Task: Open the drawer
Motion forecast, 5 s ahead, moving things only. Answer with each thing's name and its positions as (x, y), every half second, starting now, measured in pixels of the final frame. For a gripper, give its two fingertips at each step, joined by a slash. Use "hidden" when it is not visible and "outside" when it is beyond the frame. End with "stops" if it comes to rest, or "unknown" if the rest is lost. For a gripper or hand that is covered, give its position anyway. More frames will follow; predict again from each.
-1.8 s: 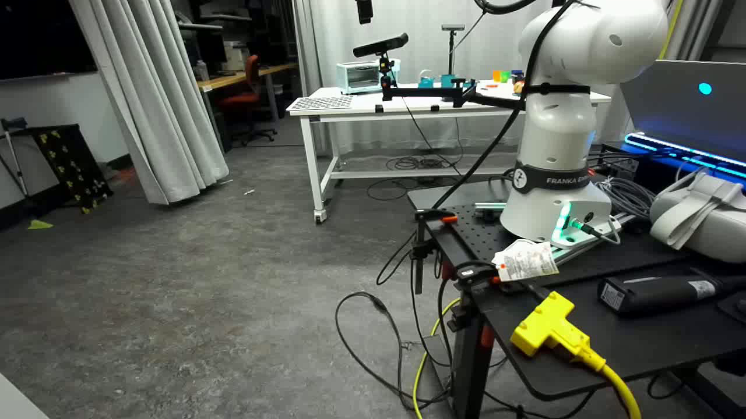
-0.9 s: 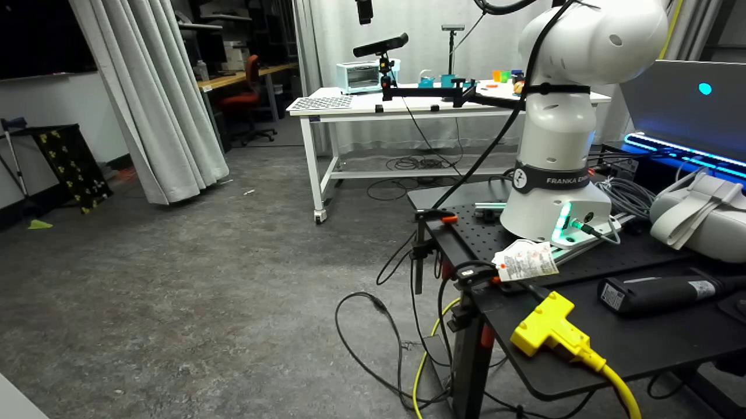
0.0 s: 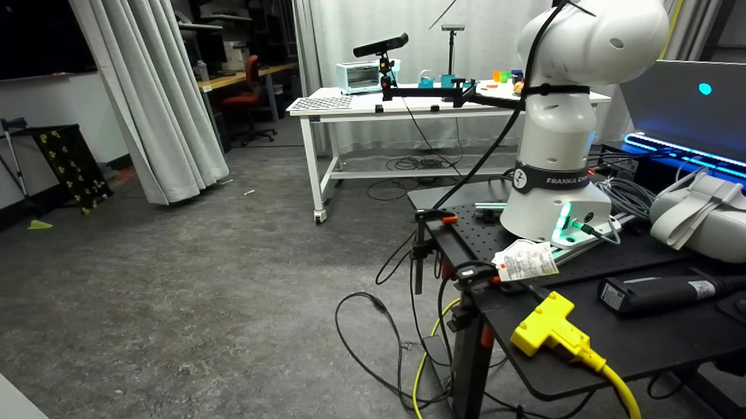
gripper: outside outside outside (263, 33)/(254, 32) (268, 55)/(261, 56) (250, 98)/(241, 102) (233, 181)/(222, 190) (229, 182)/(216, 192) (212, 229)/(202, 246) (185, 290)/(174, 315) (173, 311)/(161, 337)

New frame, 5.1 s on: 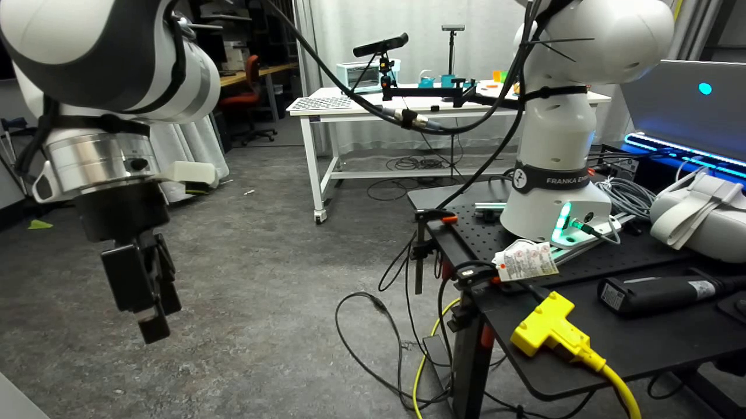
white drawer with wooden front: hidden hidden hidden hidden hidden hidden hidden (146, 416) (176, 402) (186, 398) (186, 398)
gripper: (174, 311)/(162, 337) (178, 333)/(167, 363) (163, 381)/outside outside outside outside outside (166, 417)/outside (204, 352)/(195, 386) (178, 313)/(171, 346) (158, 354)/(159, 383)

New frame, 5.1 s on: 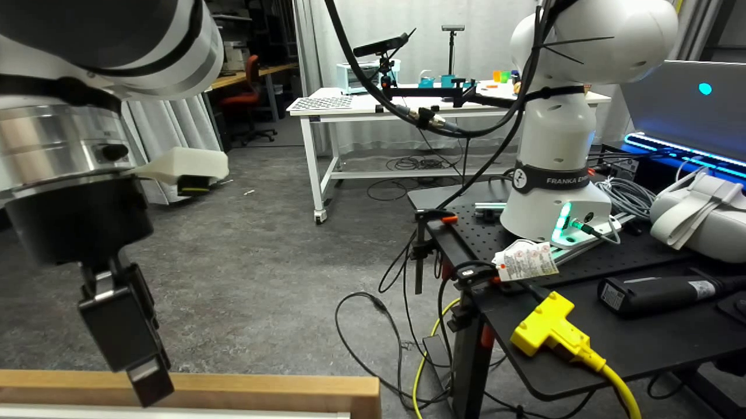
white drawer with wooden front: (186, 398) (187, 398) (189, 395) (200, 376) (210, 358) (219, 342) (221, 337) (223, 332) stops
gripper: (159, 369)/(162, 393) (181, 418)/outside (200, 416)/(200, 417) (212, 362)/(212, 362) (219, 299)/(219, 299) (226, 256)/(226, 257) (231, 246)/(231, 246) (231, 238)/(231, 238) (226, 230)/(226, 230) (190, 236)/(190, 237) (162, 248)/(161, 259)

